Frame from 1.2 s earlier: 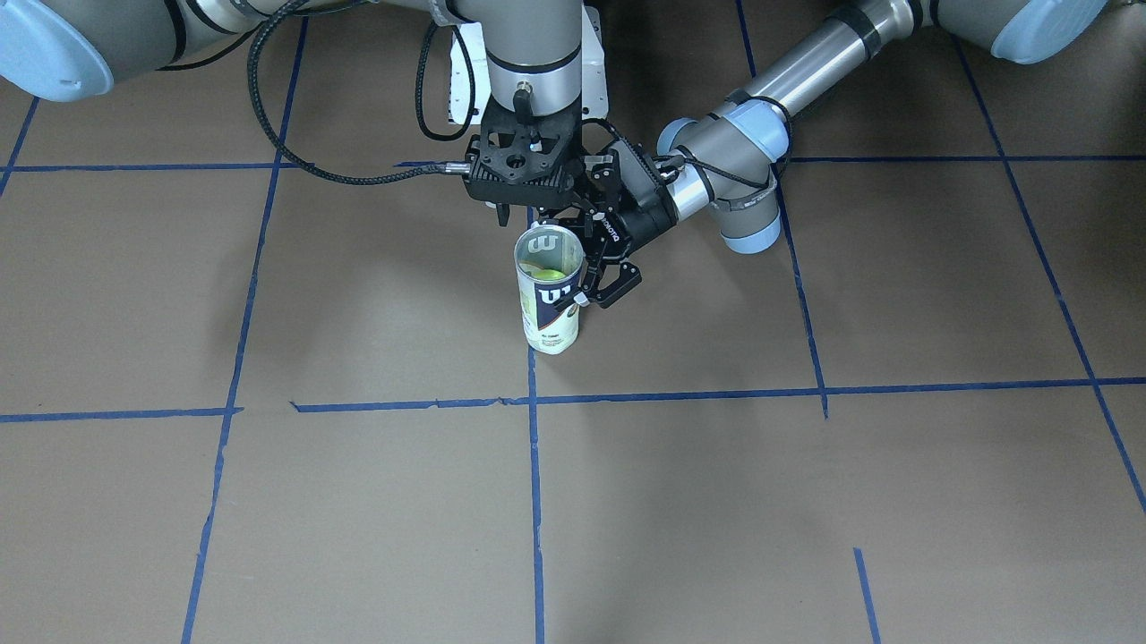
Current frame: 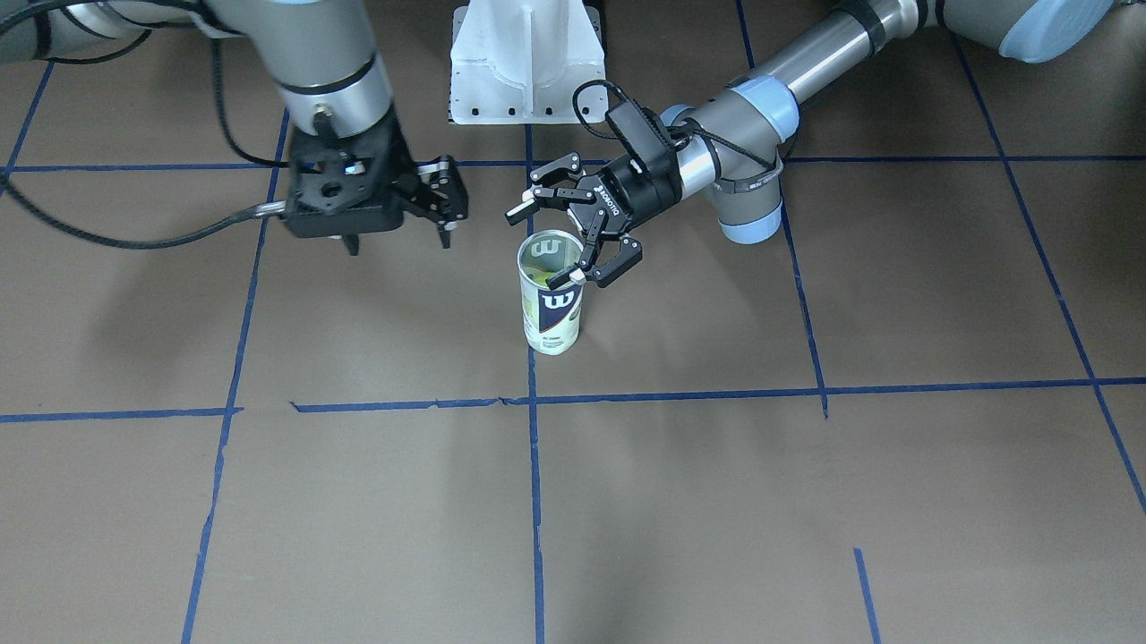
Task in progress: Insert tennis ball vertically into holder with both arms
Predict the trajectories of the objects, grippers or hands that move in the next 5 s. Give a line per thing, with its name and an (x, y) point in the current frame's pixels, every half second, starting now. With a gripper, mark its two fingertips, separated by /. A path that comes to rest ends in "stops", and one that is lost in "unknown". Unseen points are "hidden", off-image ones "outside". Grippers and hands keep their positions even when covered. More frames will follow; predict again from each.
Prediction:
robot's left gripper: (544, 288)/(507, 229) (566, 297)/(522, 235) (626, 346)/(572, 287) (723, 405)/(658, 354) (857, 453)/(782, 403) (1014, 464)/(929, 415) (1139, 432)/(1053, 391) outside outside outside outside
robot's right gripper: (437, 245)/(355, 252) (321, 279)/(235, 292) (148, 297)/(54, 321) outside outside outside outside outside outside outside outside

